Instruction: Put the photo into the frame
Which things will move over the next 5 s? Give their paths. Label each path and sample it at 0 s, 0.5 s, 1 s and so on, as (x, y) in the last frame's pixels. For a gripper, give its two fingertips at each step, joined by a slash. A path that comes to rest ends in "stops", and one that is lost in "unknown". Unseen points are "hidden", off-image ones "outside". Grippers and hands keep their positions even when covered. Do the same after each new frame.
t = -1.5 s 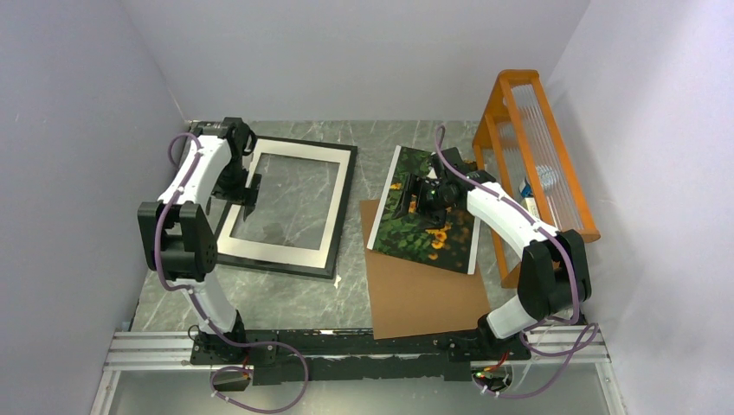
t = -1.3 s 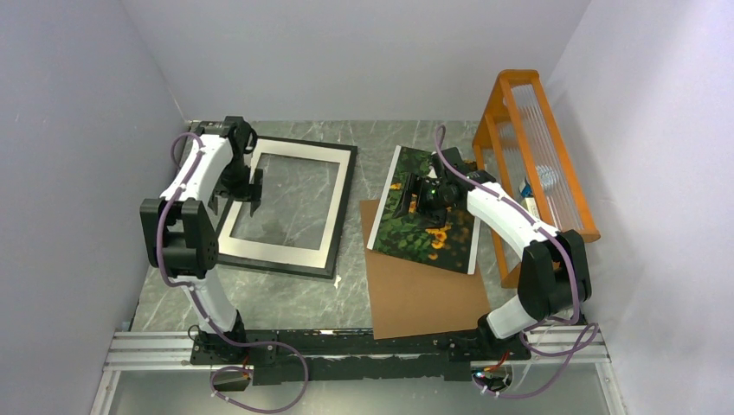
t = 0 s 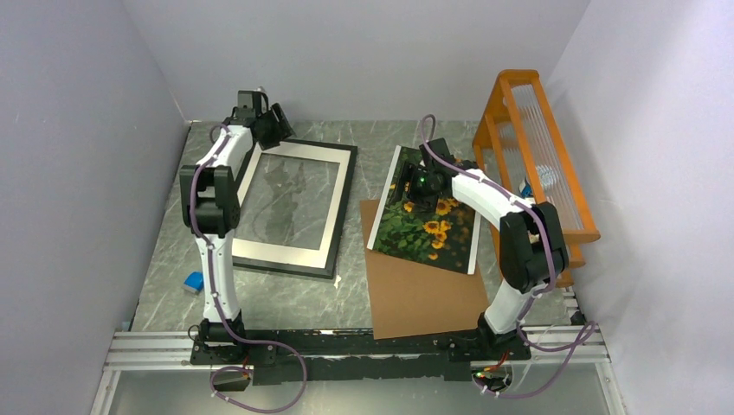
sunflower photo: (429, 207) (429, 207) (429, 207) (429, 207) (429, 207) (429, 207) (429, 207) (429, 207) (430, 206) (404, 180) (381, 163)
robot's left gripper: (280, 143)/(295, 135) (283, 149)/(297, 141) (276, 150)/(292, 141) (256, 160)/(274, 150) (255, 186)/(277, 175) (355, 209)/(374, 205) (368, 223)/(381, 219) (371, 241)/(385, 237) (382, 240)/(382, 240) (362, 213)/(362, 213) (335, 192)/(335, 192)
robot's right gripper: (391, 201)/(412, 209) (393, 203)/(414, 210) (394, 203)/(415, 210) (394, 202)/(415, 209) (397, 208)/(419, 215) (425, 227)/(449, 234) (426, 234)/(449, 241) (427, 234)/(449, 241) (427, 233)/(449, 241) (413, 177)/(439, 188) (388, 110)/(413, 125)

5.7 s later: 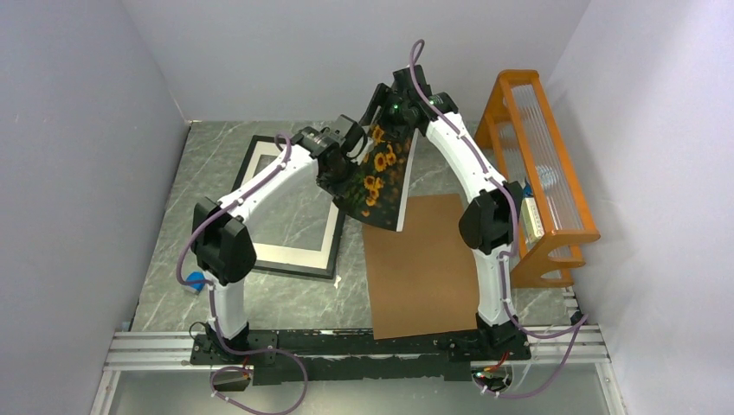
sunflower photo: (378, 167) (386, 173) (391, 173) (397, 164) (395, 145) (378, 134) (344, 136) (309, 143) (288, 178) (306, 205) (308, 201)
black picture frame: (289, 204) (289, 204) (289, 204) (289, 204) (289, 204) (293, 204) (303, 203) (312, 202) stops
robot's left gripper: (338, 196)/(338, 196) (339, 188)/(339, 188) (340, 181)/(340, 181) (331, 177)/(357, 193) (274, 141)/(304, 139) (212, 208)/(235, 190) (235, 208)/(249, 190) (246, 219)/(257, 198) (208, 224)/(222, 198) (226, 222)/(237, 197) (239, 213)/(250, 189)
robot's right gripper: (361, 124)/(382, 137) (375, 137)/(383, 142) (382, 132)/(387, 135) (388, 132)/(389, 132) (396, 123)/(396, 123) (384, 127)/(384, 127) (363, 127)/(363, 127) (314, 117)/(314, 117) (325, 194)/(325, 194) (344, 199)/(344, 199) (345, 191)/(345, 191)

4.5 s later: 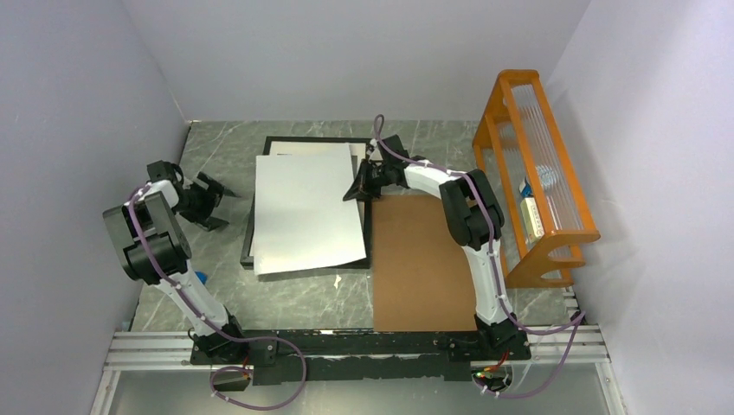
robot's left gripper: (228, 221)/(239, 196) (239, 213)/(250, 189) (246, 210)/(257, 188) (248, 210)/(259, 189) (249, 211)/(260, 189) (249, 211)/(261, 190) stops
robot's right gripper: (345, 199)/(345, 199) (345, 191)/(345, 191) (348, 188)/(348, 188) (350, 191)/(350, 191) (350, 192)/(350, 192) (346, 191)/(357, 196) (352, 188)/(370, 194) (350, 199)/(360, 202) (347, 224)/(358, 225) (342, 232)/(353, 232) (356, 199)/(369, 201)

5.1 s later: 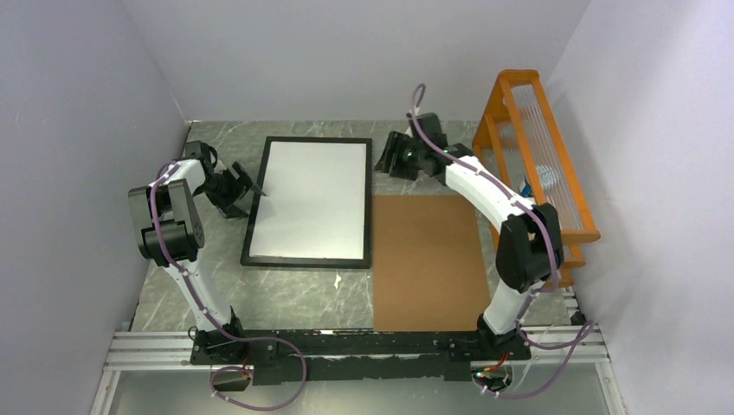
sunflower photo: (312, 199) (312, 199) (312, 199) (306, 199) (301, 199) stops
black picture frame: (312, 202) (312, 202) (312, 202) (306, 201) (300, 201) stops
robot's left gripper: (247, 214)/(264, 194) (247, 213)/(262, 196) (233, 209)/(249, 194) (233, 196)/(250, 180) (271, 199)/(287, 184) (328, 230)/(351, 218) (357, 250)/(384, 240) (359, 248)/(386, 240) (359, 245)/(387, 238) (361, 245)/(387, 236) (373, 246)/(395, 235)
robot's right gripper: (374, 171)/(388, 175) (382, 182)/(393, 186) (387, 200)/(399, 204) (367, 212)/(375, 214) (357, 211)/(365, 213) (420, 222)/(448, 232) (453, 236)/(483, 248) (454, 238)/(485, 248) (451, 239)/(482, 247) (447, 240)/(477, 248) (446, 243)/(476, 251)

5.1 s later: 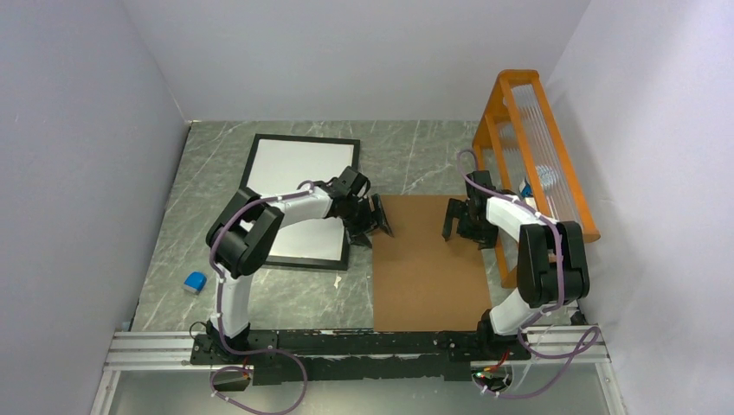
brown backing board: (428, 261) (428, 261) (428, 261) (428, 261) (428, 261) (426, 262) (421, 260) (404, 258) (380, 261) stops
robot's left gripper: (372, 245)/(392, 235) (368, 240)/(388, 231) (365, 239)/(386, 231) (366, 240)/(387, 231) (366, 239)/(387, 231) (369, 239)/(389, 229) (370, 231)/(387, 224) (348, 223)/(367, 216) (320, 237)/(341, 226) stops
robot's right gripper: (445, 243)/(475, 251) (437, 237)/(468, 244) (448, 232)/(478, 239) (451, 232)/(481, 239) (452, 232)/(482, 239) (445, 229)/(474, 238) (445, 228)/(473, 237) (423, 227)/(450, 236) (401, 226)/(427, 233) stops

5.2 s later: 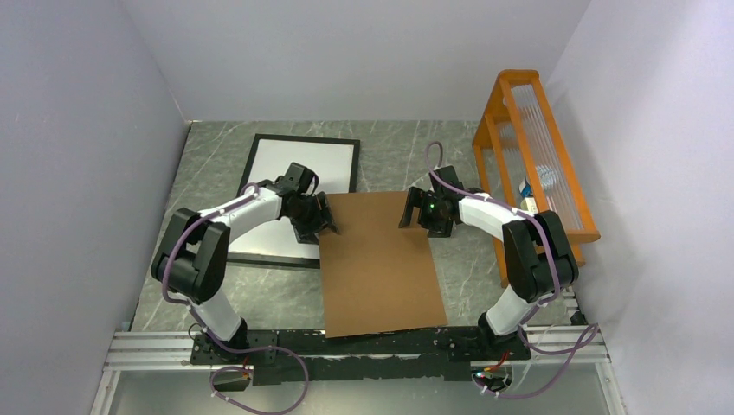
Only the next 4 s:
brown backing board: (377, 261) (382, 252) (377, 241) (372, 214) (365, 165) (358, 151) (357, 153) (365, 164) (376, 169)
robot's left gripper: (321, 242)/(339, 232) (330, 225)/(337, 219) (348, 211)/(351, 208) (344, 193)/(344, 193) (319, 134)/(319, 134) (308, 117)/(308, 117) (308, 119)/(308, 119) (285, 122)/(285, 105) (220, 175)/(240, 158)
robot's right gripper: (400, 226)/(427, 234) (404, 222)/(430, 231) (398, 221)/(422, 232) (404, 205)/(427, 217) (429, 150)/(445, 165) (420, 143)/(424, 149) (414, 146)/(413, 148) (410, 151)/(410, 151) (417, 156)/(417, 156)

